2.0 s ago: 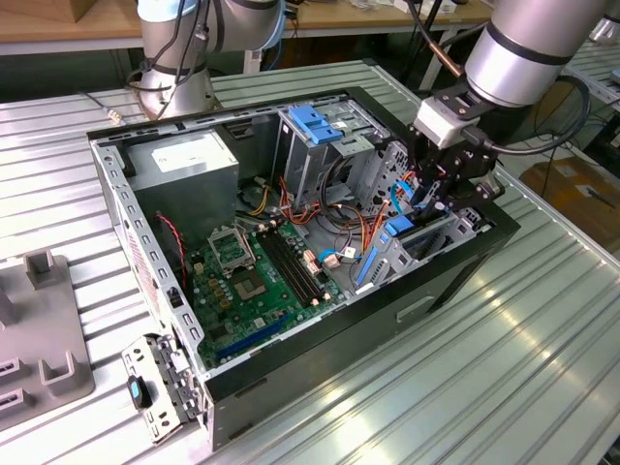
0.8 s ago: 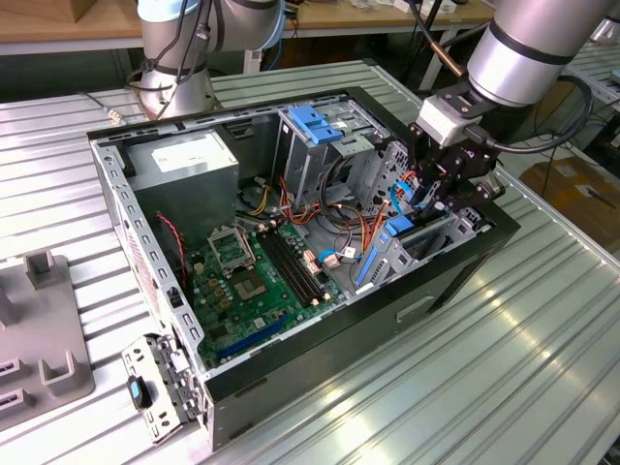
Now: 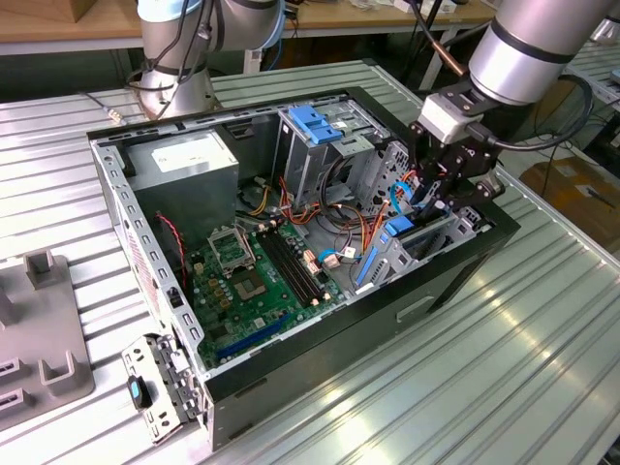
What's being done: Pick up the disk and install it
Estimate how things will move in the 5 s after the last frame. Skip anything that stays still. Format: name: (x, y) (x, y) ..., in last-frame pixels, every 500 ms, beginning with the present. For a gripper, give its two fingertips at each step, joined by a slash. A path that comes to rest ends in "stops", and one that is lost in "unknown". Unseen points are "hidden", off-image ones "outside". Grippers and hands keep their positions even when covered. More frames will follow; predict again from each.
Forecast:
gripper: (420, 200)/(430, 210) (419, 200)/(430, 211) (422, 203)/(427, 208) (423, 204)/(426, 207) (423, 204)/(426, 208) (422, 204)/(426, 208) (422, 200)/(429, 207) (428, 190)/(435, 197) (430, 186)/(438, 193) stops

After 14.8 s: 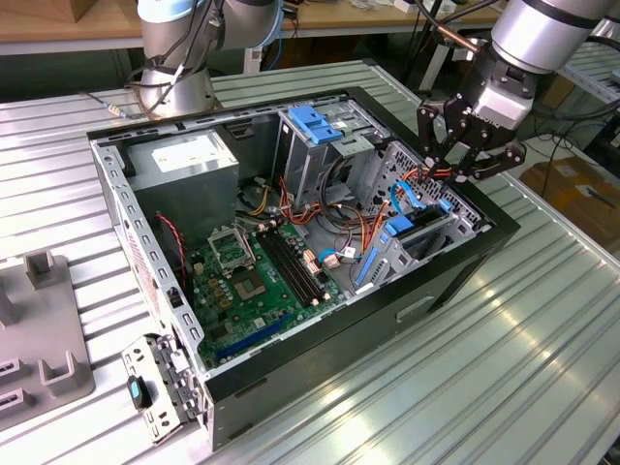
gripper: (431, 178)/(445, 185) (431, 178)/(445, 185) (430, 178)/(445, 185) (429, 179)/(445, 185) (429, 179)/(444, 185) (429, 179)/(444, 185) (430, 179)/(444, 184) (432, 178)/(447, 183) (438, 179)/(452, 184) (445, 182)/(460, 186) (453, 178)/(468, 183)

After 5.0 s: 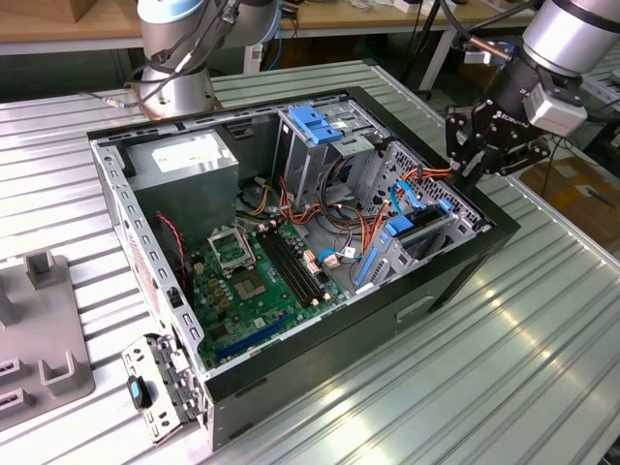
gripper: (453, 178)/(468, 183) (454, 175)/(469, 180) (451, 169)/(466, 174) (452, 166)/(466, 170) (452, 166)/(466, 171) (452, 166)/(466, 171) (455, 167)/(463, 170) stops

